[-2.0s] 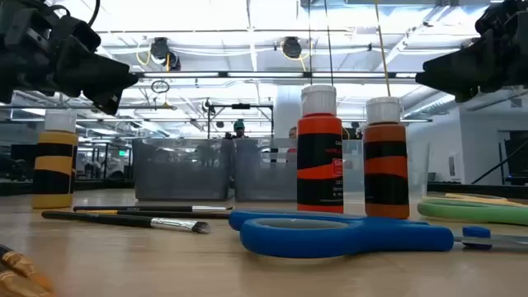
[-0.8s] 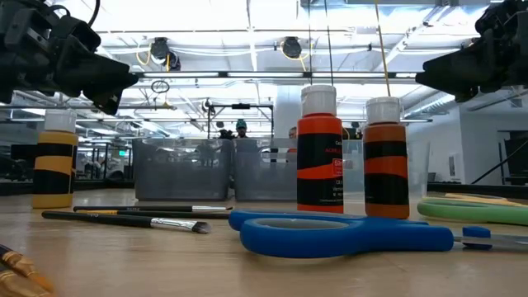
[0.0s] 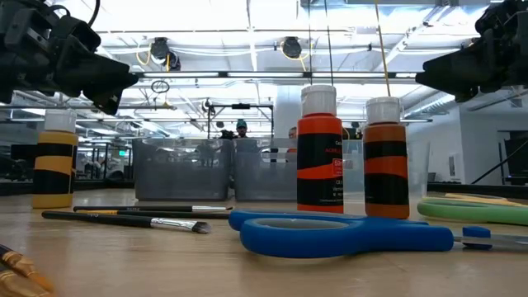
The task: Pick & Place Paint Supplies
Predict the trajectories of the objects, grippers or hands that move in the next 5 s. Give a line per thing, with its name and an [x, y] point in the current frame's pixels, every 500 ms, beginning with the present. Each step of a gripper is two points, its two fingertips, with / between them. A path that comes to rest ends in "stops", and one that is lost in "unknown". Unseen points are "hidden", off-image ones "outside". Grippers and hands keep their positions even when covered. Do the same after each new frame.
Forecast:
robot's left gripper: [137, 78]/[127, 69] [137, 78]/[127, 69] [137, 78]/[127, 69] [138, 71]/[127, 63] [140, 55]/[131, 47] [145, 60]/[138, 54] [148, 62]/[142, 58] [149, 63]/[144, 59] [149, 69]/[144, 64] [149, 75]/[144, 71] [150, 77]/[147, 74]
robot's right gripper: [426, 74]/[420, 82] [426, 74]/[420, 82] [426, 74]/[420, 82] [426, 74]/[420, 82] [426, 74]/[420, 82] [426, 73]/[420, 81] [421, 35]/[419, 52] outside/[428, 8] [390, 16]/[379, 48] [468, 163]/[470, 154] [485, 224]/[499, 210]

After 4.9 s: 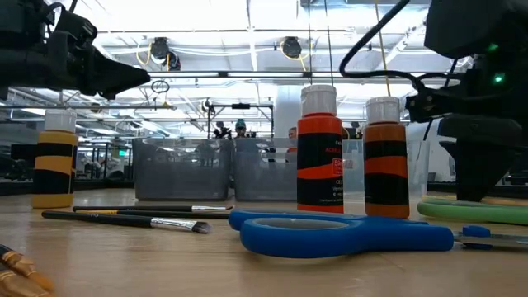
yellow scissors: [477, 200] [477, 201] [491, 201] [501, 201] [507, 201] [494, 200] [481, 199] [469, 199] [462, 198] [472, 199] [478, 199]
robot's right gripper: [479, 215]/[492, 201] [496, 229]/[510, 215] [489, 199]/[503, 190] [520, 206]/outside outside outside outside [521, 200]/outside [451, 186]/[481, 191] [450, 193]/[477, 198] [469, 180]/[496, 180]

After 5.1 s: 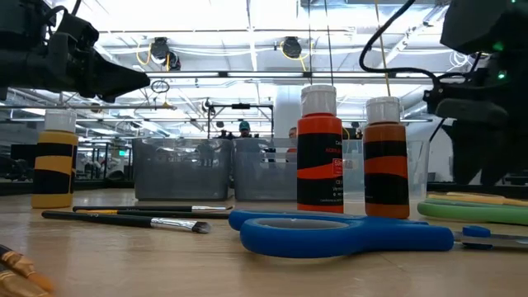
yellow scissors: [478, 200] [480, 200] [479, 200] [478, 200] [478, 200] [482, 200] [507, 192] [492, 128] [388, 42] [345, 80] [351, 115]
robot's right gripper: [465, 182]/[492, 182] [471, 208]/[495, 206] [504, 226]/[522, 219] [521, 232]/outside outside outside outside outside [369, 10]/[365, 27] [340, 83]/[345, 88] [363, 125]/[369, 127]

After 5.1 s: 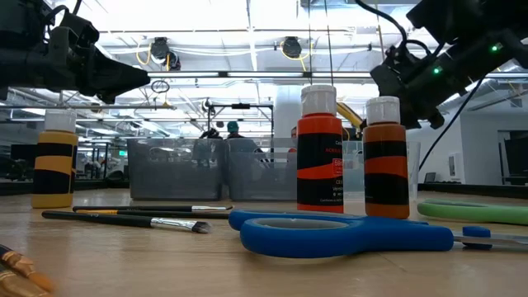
yellow scissors: [353, 120] [351, 163] [351, 184] stops
green scissors: [503, 214] [503, 214] [503, 214] [503, 214] [501, 214] [499, 215] [503, 214] [512, 203] [495, 108] [396, 40] [330, 70]
robot's right gripper: [364, 125]/[369, 128] [357, 128]/[373, 135] [326, 58]/[329, 77] outside [487, 168]/[460, 168] [469, 246]/[458, 230] [498, 272]/[487, 253] [507, 259]/[496, 245] [427, 65]/[426, 78] outside/[345, 9] [301, 50]/[310, 53]

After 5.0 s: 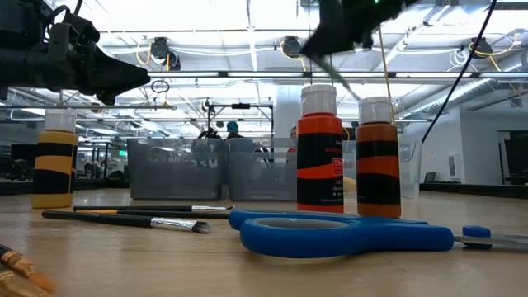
green scissors: [330, 70] [344, 133] [346, 153] [347, 163] [349, 173] hidden hidden hidden hidden [349, 175] [349, 175]
blue scissors: [388, 235] [388, 235] [388, 235] [388, 235] [388, 235] [388, 235] [388, 235] [415, 239] [442, 243] [454, 221] [443, 157]
robot's right gripper: [301, 50]/[310, 53] [320, 116]/[327, 119] [326, 128]/[336, 132] [321, 31]/[318, 56] outside [280, 65]/[254, 108] [378, 166]/[316, 164] outside/[366, 242] outside/[441, 279] outside [474, 248]/[450, 240]

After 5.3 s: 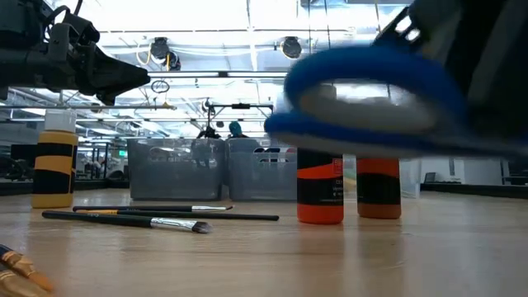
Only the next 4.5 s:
blue scissors: [437, 120] hidden [320, 73] [325, 97] [334, 137] [342, 177] [342, 177] [342, 177] [342, 177] hidden
brown paint bottle: [378, 159] [378, 159] [378, 159] [378, 159] [378, 159] [378, 159] [378, 159] [378, 159] [378, 159] [363, 162]
robot's right gripper: [469, 78]/[442, 91] outside [290, 9]/[292, 13] [332, 110]/[333, 112] [349, 128]/[352, 132] [342, 72]/[342, 89] [403, 50]/[386, 66] [435, 173]/[412, 175] [385, 205]/[366, 204] [346, 188]/[341, 189]

